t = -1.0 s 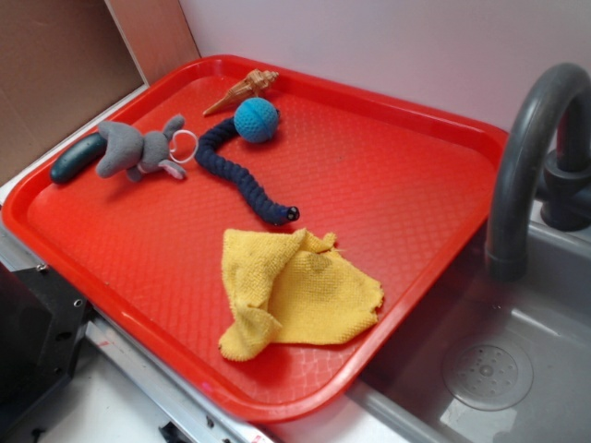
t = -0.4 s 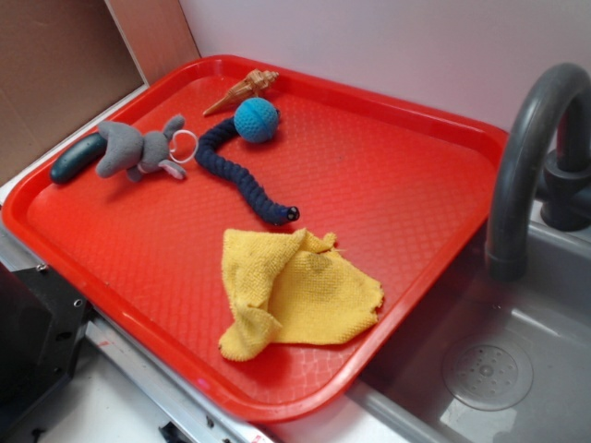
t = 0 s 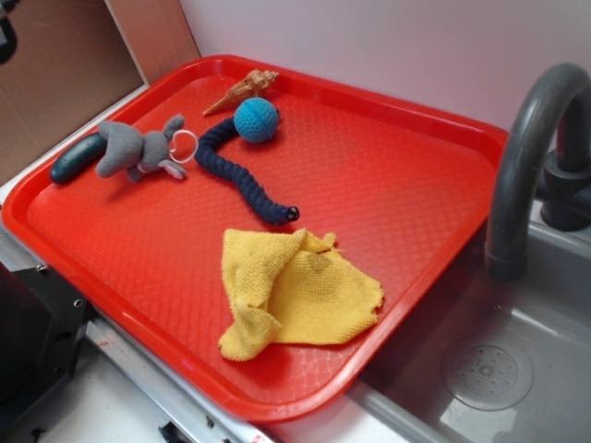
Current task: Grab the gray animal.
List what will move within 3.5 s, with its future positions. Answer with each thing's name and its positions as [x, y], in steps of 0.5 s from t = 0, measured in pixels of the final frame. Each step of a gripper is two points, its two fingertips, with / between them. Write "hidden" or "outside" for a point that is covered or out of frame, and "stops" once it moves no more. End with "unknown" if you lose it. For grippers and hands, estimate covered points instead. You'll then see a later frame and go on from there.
gray plush animal: [138, 151] [138, 151] [138, 151] [137, 151] [137, 151] [136, 154] [127, 144] [94, 80]
robot's right gripper: outside/[16, 47] [20, 34]/[43, 72] [57, 57]/[69, 96] [87, 87]/[97, 127] [115, 127]/[128, 166] [134, 157]/[146, 192] [130, 161]/[142, 186] [80, 101]/[105, 113]

